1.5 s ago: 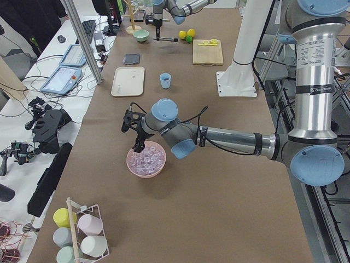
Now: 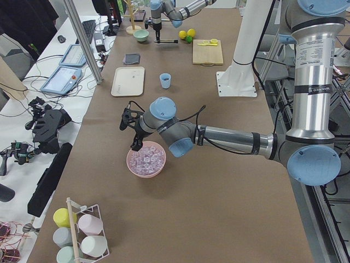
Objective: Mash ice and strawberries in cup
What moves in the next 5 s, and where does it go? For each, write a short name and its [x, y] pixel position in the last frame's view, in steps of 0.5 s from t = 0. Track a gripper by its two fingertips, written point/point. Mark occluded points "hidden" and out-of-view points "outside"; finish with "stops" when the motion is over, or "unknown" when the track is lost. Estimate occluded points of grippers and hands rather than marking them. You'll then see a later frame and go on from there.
robot's left gripper: [132, 147]/[136, 129] [131, 146]/[135, 128] [130, 144]/[134, 127] [130, 143]/[134, 126] [131, 145]/[135, 128] [132, 149]/[135, 131] [130, 159]/[133, 140] [137, 180]/[142, 161] [143, 189]/[148, 170] [144, 193]/[149, 174] [143, 194]/[148, 175]
robot's right gripper: [159, 44]/[159, 42] [159, 45]/[159, 43] [158, 46]/[158, 42] [155, 39]/[156, 33] [155, 18]/[157, 14] [167, 6]/[167, 1] [172, 3]/outside [174, 4]/outside stops

